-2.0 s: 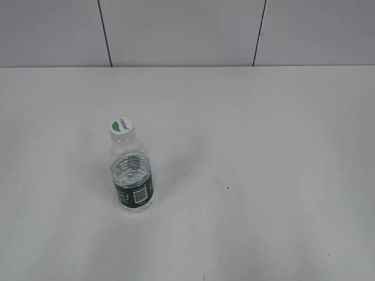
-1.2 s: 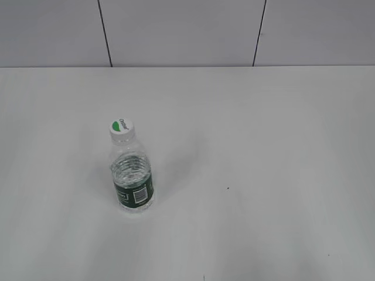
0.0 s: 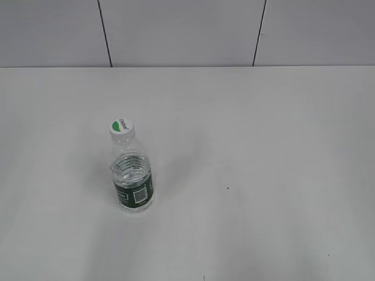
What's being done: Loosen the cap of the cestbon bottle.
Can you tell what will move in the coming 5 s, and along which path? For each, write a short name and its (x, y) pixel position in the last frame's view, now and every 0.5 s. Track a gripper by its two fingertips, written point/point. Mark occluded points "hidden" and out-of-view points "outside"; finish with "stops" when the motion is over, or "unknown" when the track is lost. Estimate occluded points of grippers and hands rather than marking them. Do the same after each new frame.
robot's left gripper: outside outside outside outside outside (8, 112)/(41, 123) (85, 167)/(102, 192) (102, 186)/(113, 214) (110, 162)/(121, 189) (117, 161)/(125, 189) (126, 163)/(133, 192)

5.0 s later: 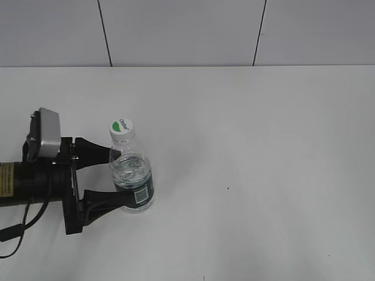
clear water bottle with green label: (131, 169) (131, 169) (134, 162) (136, 155) (141, 152) (147, 162) (148, 173) (148, 176) stops
white bottle cap with green logo: (122, 128) (122, 128) (125, 122) (128, 116) (133, 113) (140, 121) (143, 132) (143, 135) stops
robot's left gripper: (126, 163)/(133, 192) (140, 168)/(149, 195) (142, 174)/(148, 193) (142, 171)/(148, 191) (152, 152)/(158, 171) (159, 171)/(162, 192) (159, 175)/(161, 197) (159, 179)/(161, 201) stops
robot's right gripper: outside outside outside outside outside outside (369, 105)/outside (270, 93)/(287, 79) (180, 106)/(196, 88) (139, 115)/(160, 100) (132, 137)/(152, 121)

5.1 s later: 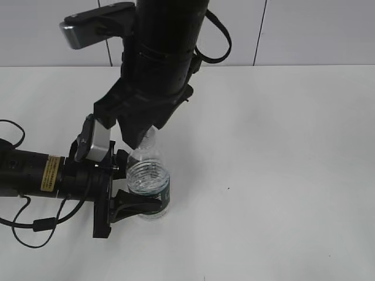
white bottle cap with green logo: (143, 135) (143, 135) (143, 135) (140, 133) (137, 129) (134, 121) (137, 118) (144, 114) (185, 91) (241, 93) (308, 114)
robot's right gripper: (132, 140)/(153, 124) (136, 144)/(156, 127) (140, 143)/(151, 129) (155, 139)/(145, 123) (149, 138)/(136, 122) (143, 126)/(135, 107) (131, 123)/(146, 110) (133, 118)/(154, 110) (174, 95)/(193, 90) (231, 75)/(248, 72) (298, 119)/(315, 116)

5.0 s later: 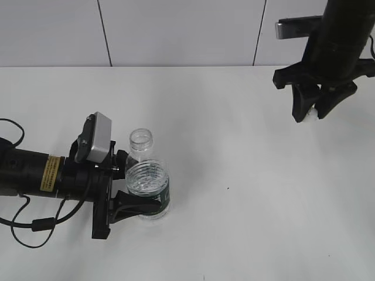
white bottle cap with green logo: (308, 114) (306, 169) (284, 181) (276, 188) stops
robot's left gripper: (158, 181)/(160, 203) (158, 181)/(160, 203) (158, 175)/(161, 196) (158, 174)/(161, 194) (158, 170)/(161, 190) (158, 165)/(163, 193) (128, 172)/(128, 202) (92, 134)/(97, 161) (54, 59)/(74, 84) outside/(11, 82) outside
robot's right gripper: (298, 119)/(315, 116) (297, 174)/(313, 172) (277, 184)/(292, 181) (270, 194)/(284, 191) (263, 199)/(293, 192) (268, 174)/(299, 167) (281, 148)/(315, 140) (295, 130)/(330, 120) (298, 98)/(334, 86) (299, 81)/(335, 68) (303, 74)/(339, 61)

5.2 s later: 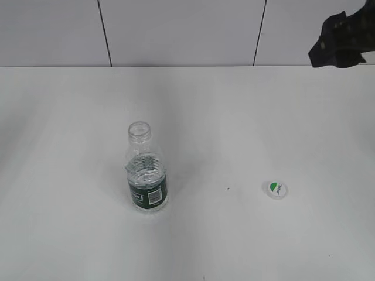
robot's right gripper: (320, 59)/(358, 45) outside outside outside outside outside outside stops

